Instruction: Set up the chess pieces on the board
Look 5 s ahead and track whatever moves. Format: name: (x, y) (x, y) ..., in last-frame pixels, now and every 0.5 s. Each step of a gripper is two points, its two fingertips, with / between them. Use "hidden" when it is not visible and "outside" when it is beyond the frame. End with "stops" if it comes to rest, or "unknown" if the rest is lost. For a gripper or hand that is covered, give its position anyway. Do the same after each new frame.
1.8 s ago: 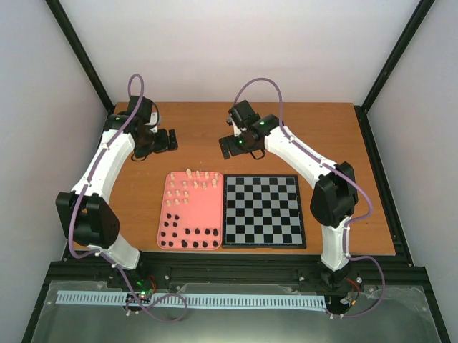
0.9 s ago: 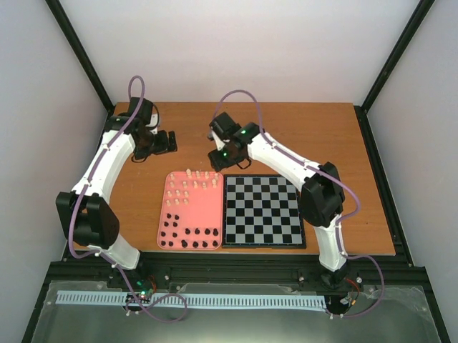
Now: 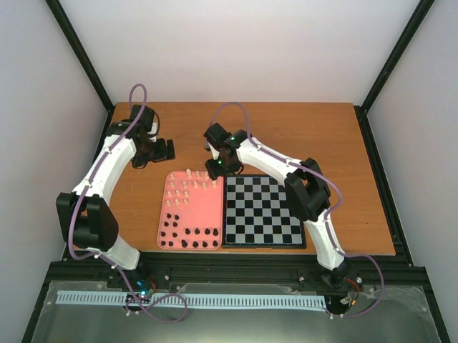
cream chess piece: (214, 183) (214, 183) (214, 183) (215, 183) (215, 183) hidden (256, 170) (258, 175) stops
robot's right gripper: (210, 177)/(223, 172) (210, 181)/(220, 177) (210, 183)/(218, 180) (213, 184)/(216, 183) (217, 179)/(219, 178) (242, 170)/(244, 169) (256, 169)/(259, 168) (256, 175)/(259, 174) (256, 177)/(258, 177) (255, 178)/(258, 177) (248, 181)/(262, 176)

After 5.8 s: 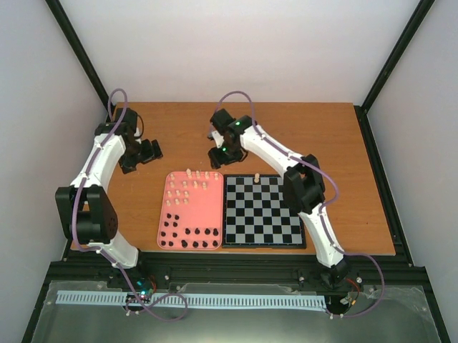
cream chess piece: (216, 175) (216, 175) (216, 175) hidden (216, 175) hidden hidden (290, 176) stops
robot's right gripper: (213, 167)/(226, 163) (210, 173)/(220, 170) (211, 176)/(220, 172) (213, 179)/(219, 177) (214, 176)/(217, 175) (232, 157)/(235, 157) (287, 173)/(289, 173) (289, 175)/(292, 175) (289, 177)/(292, 177) (284, 179)/(297, 179) (252, 140)/(266, 138)

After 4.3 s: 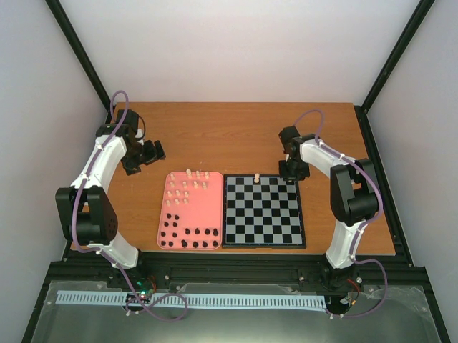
robot's right gripper: (287, 179)/(294, 179) (279, 162)/(293, 162) (211, 157)/(224, 153) (203, 168)/(214, 164) (202, 176)/(211, 173) (205, 176)/(209, 175) (206, 176)/(207, 175) (210, 160)/(212, 160) (269, 159)/(271, 158) (280, 173)/(281, 173) (281, 178)/(283, 178)

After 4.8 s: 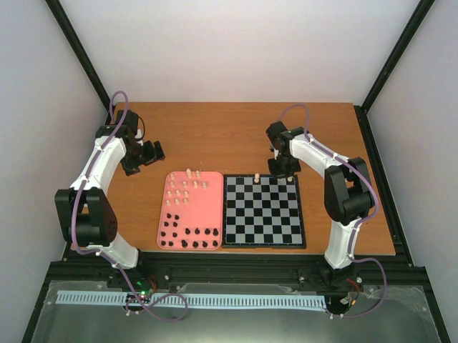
robot's right gripper: (281, 177)/(282, 177) (281, 179)/(283, 179) (281, 181)/(284, 180) (278, 181)/(285, 180) (275, 172)/(285, 170) (242, 151)/(255, 148) (199, 164)/(209, 159) (193, 171)/(201, 168) (194, 175)/(201, 172) (194, 175)/(199, 172) (196, 175)/(198, 174)

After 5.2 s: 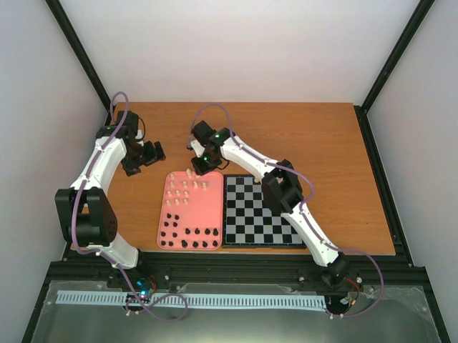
cream chess piece: (198, 174) (221, 164) (264, 171) (273, 177) (273, 178) (273, 179) (273, 179) (273, 179) hidden hidden hidden
robot's right gripper: (197, 174)/(199, 173) (225, 141)/(227, 140) (272, 168)/(274, 167) (272, 174)/(274, 174) (273, 177)/(275, 177) (272, 177)/(275, 177) (270, 178)/(276, 177) (263, 159)/(276, 157) (199, 156)/(211, 150) (184, 171)/(195, 166) (185, 174)/(194, 170)

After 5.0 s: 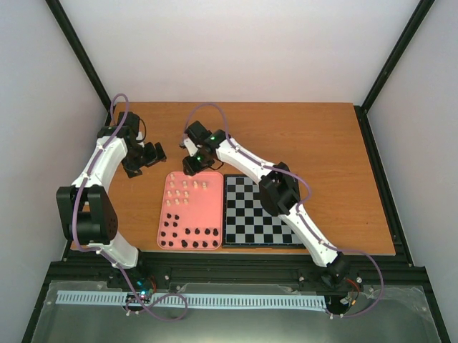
tall cream chess piece: (189, 173) hidden hidden hidden hidden hidden hidden hidden hidden (265, 178) (265, 178)
robot's right gripper: (185, 174)/(194, 170) (185, 176)/(189, 174) (188, 172)/(190, 170) (230, 143)/(234, 142) (264, 168)/(267, 167) (263, 172)/(266, 171) (263, 176)/(267, 175) (263, 177)/(266, 177) (262, 178)/(269, 176) (258, 166)/(269, 163) (223, 149)/(234, 145)

